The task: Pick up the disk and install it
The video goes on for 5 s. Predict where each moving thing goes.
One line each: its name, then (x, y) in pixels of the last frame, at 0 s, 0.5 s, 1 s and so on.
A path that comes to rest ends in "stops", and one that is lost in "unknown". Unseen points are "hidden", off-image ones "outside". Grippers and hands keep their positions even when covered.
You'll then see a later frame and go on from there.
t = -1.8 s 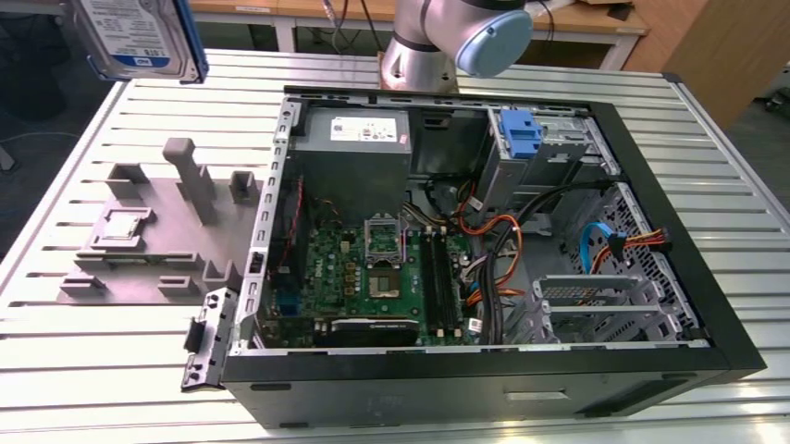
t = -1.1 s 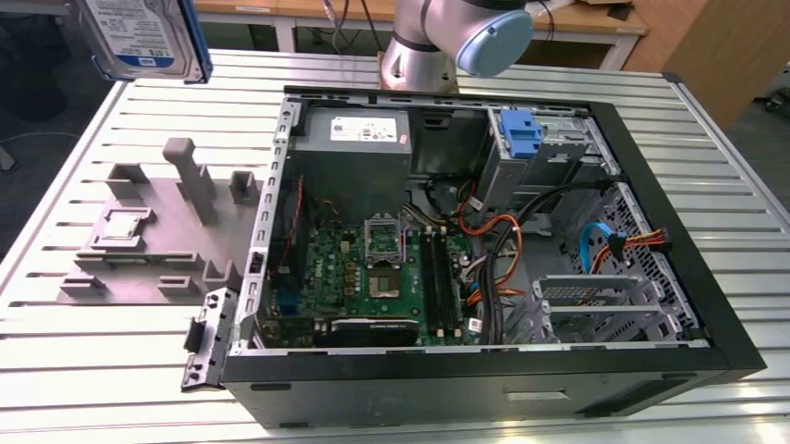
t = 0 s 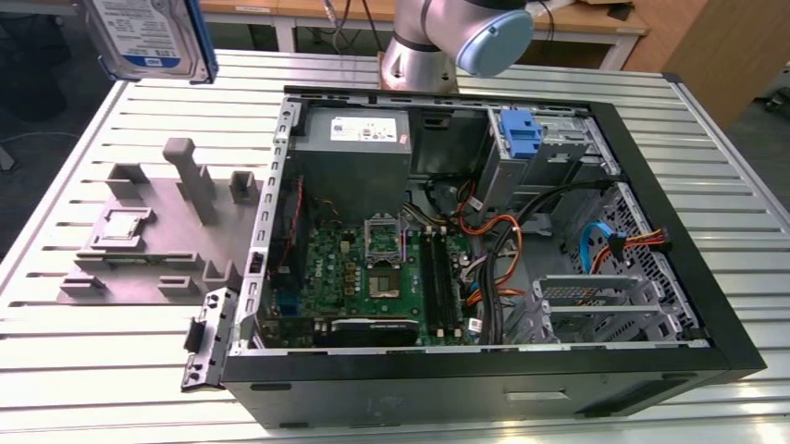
hard disk in blue caddy: (142, 22) (145, 22) (148, 23) (151, 25) (153, 25) (156, 26) (158, 26) (161, 27) (164, 27) (168, 28) (172, 28)

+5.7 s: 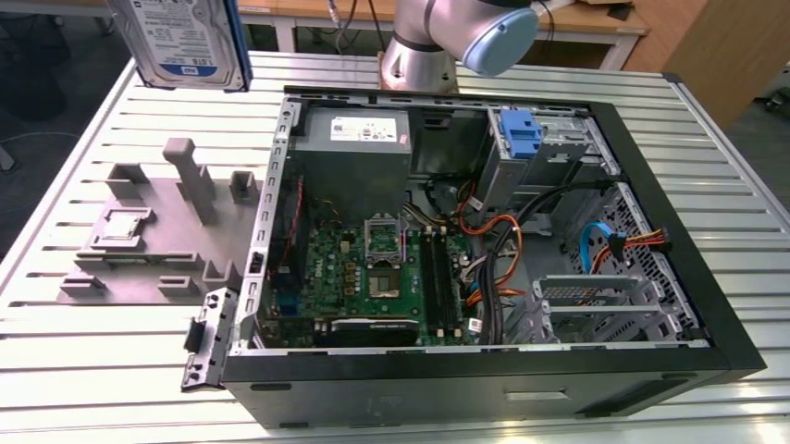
hard disk in blue caddy: (178, 28) (181, 28) (185, 28) (188, 28) (192, 28) (196, 28) (199, 28) (201, 28) (204, 28) stops

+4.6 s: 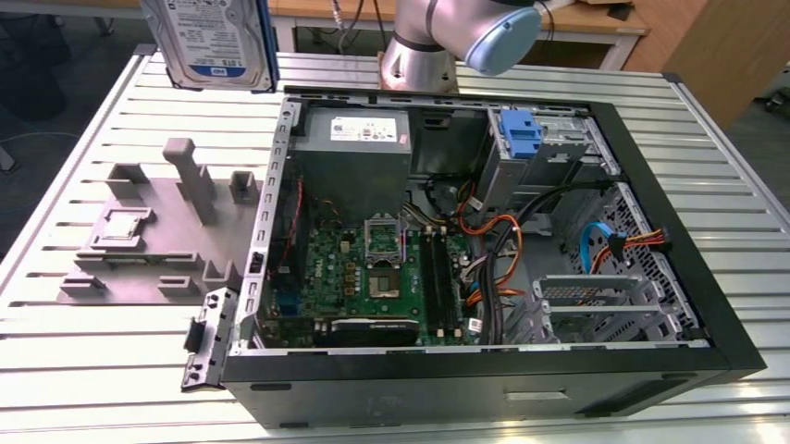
hard disk in blue caddy: (207, 28) (210, 28) (212, 28) (215, 28) (216, 28) (218, 28) (219, 28) (221, 28) (222, 28) (225, 28) (229, 28)

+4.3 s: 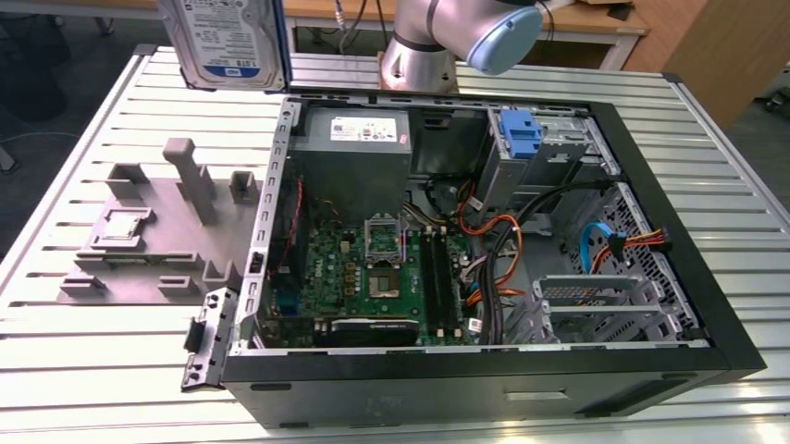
hard disk in blue caddy: (223, 28) (228, 28) (232, 28) (236, 29) (238, 30) (237, 31) (236, 32) (236, 33) (240, 33) (245, 33) (250, 33)

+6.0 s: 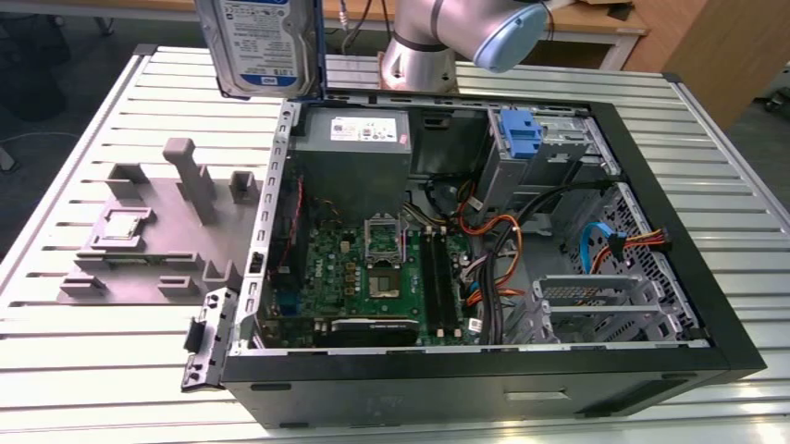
hard disk in blue caddy: (259, 33) (264, 33) (268, 33) (272, 33) (275, 34) (279, 34) (283, 34) (287, 34) (290, 35) (293, 35) (297, 35)

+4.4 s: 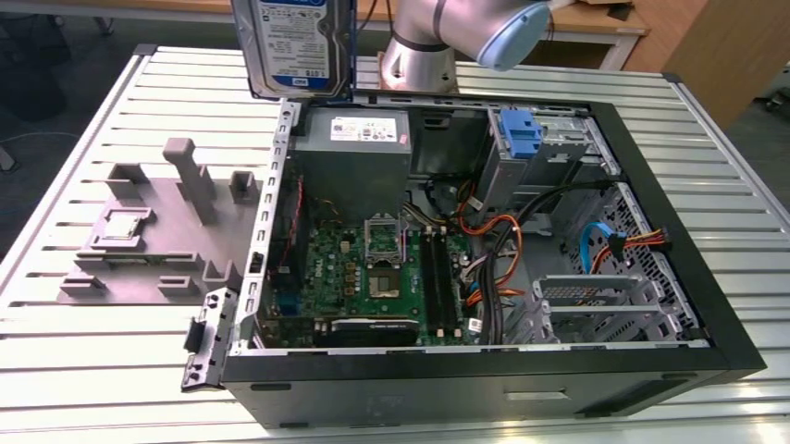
hard disk in blue caddy: (293, 35) (296, 35) (300, 35) (303, 35) (306, 35) (310, 35) (313, 35) (316, 35) (320, 35) stops

